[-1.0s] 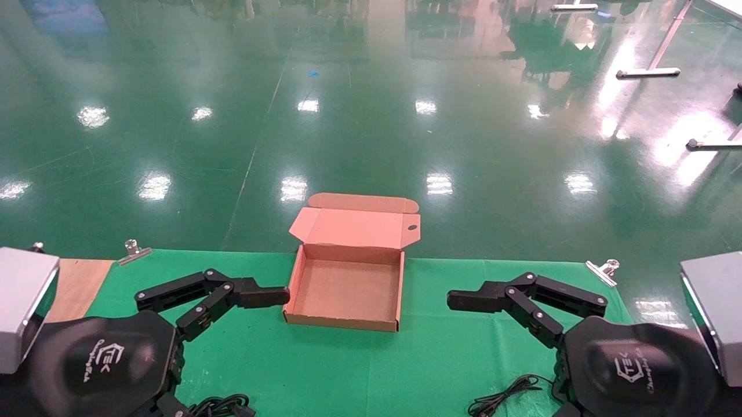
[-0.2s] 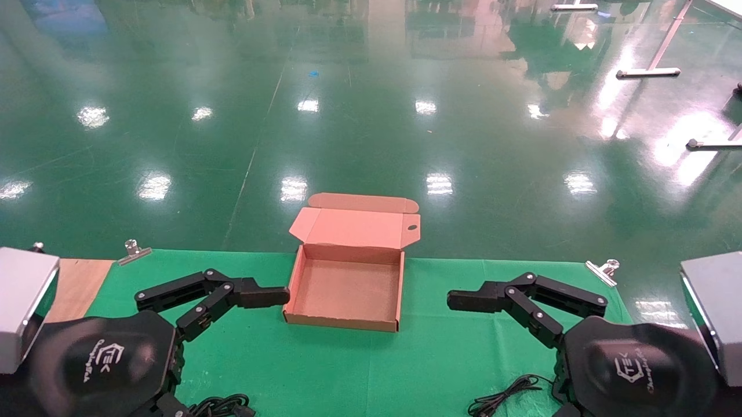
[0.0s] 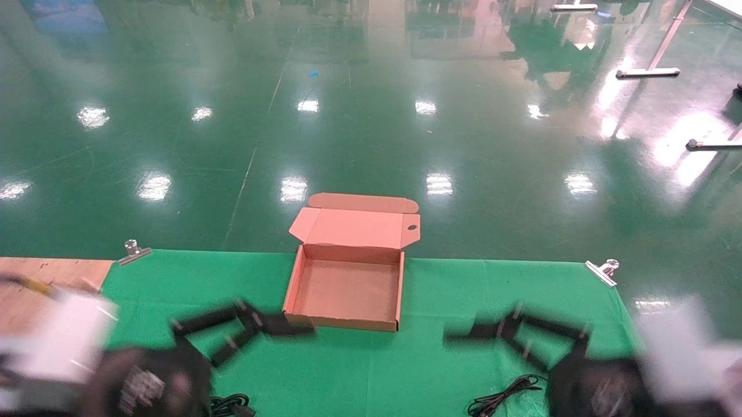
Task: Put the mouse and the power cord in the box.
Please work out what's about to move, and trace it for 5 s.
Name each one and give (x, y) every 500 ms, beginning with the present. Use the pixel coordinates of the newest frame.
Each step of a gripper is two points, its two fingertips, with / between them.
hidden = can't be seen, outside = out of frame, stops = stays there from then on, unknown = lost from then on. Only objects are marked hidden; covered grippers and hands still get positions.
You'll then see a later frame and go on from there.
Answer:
black wired mouse: hidden (587, 402) (587, 402) (587, 402) (587, 402) (587, 402) (583, 400) (575, 396) (567, 392) (495, 342) (438, 268)
bundled black power cord: (210, 411) (210, 411) (210, 411) (210, 411) (210, 411) (210, 411) (209, 408) (208, 398) (207, 389) (224, 341) (306, 220)
robot's left gripper: outside/(306, 358) outside/(294, 416) outside/(226, 391) outside/(209, 388) outside/(206, 384) outside/(206, 385) outside/(205, 389) outside/(201, 403) (197, 410)/(200, 399) (217, 341)/(219, 333) (289, 225)/(291, 219)
robot's right gripper: outside/(449, 382) outside/(489, 414) outside/(514, 377) outside/(491, 385) outside/(491, 384) outside/(494, 387) outside/(496, 389) (512, 416)/(495, 393) (501, 399)/(496, 392) (477, 334)/(475, 331) (416, 242)/(415, 238)

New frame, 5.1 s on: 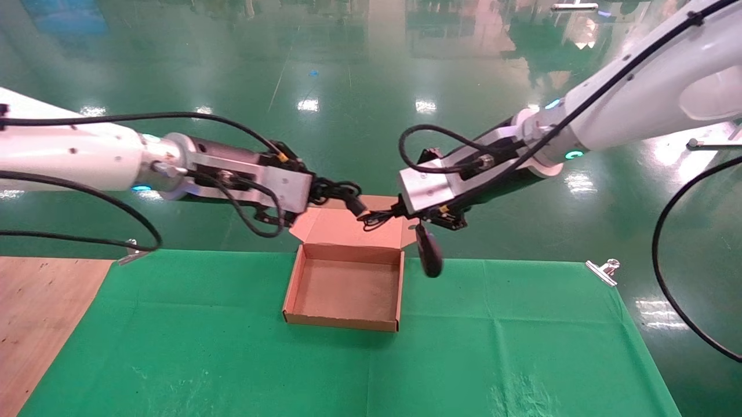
black wired mouse: (429, 254) (400, 241) (437, 244) (461, 248) (430, 262) (399, 276) (381, 280) (372, 276) (363, 273) stops
bundled black power cord: (325, 193) (334, 207) (351, 240) (365, 268) (362, 279) (359, 291) stops
robot's left gripper: (302, 213)/(304, 206) (326, 201)/(327, 195) (343, 243)/(344, 238) (355, 262)/(356, 257) (355, 266)/(357, 254) (349, 267)/(346, 236) (305, 242)/(290, 188) (290, 241)/(274, 182) (291, 242)/(275, 183) (293, 248)/(276, 188) (293, 269)/(277, 203)
robot's right gripper: (409, 234)/(407, 230) (422, 220)/(421, 217) (455, 212)/(454, 209) (465, 218)/(464, 214) (449, 225)/(448, 222) (413, 240)/(412, 237) (372, 248)/(371, 245) (360, 256)/(359, 253) (362, 259)/(359, 249) (360, 282)/(357, 254) (359, 311)/(366, 263)

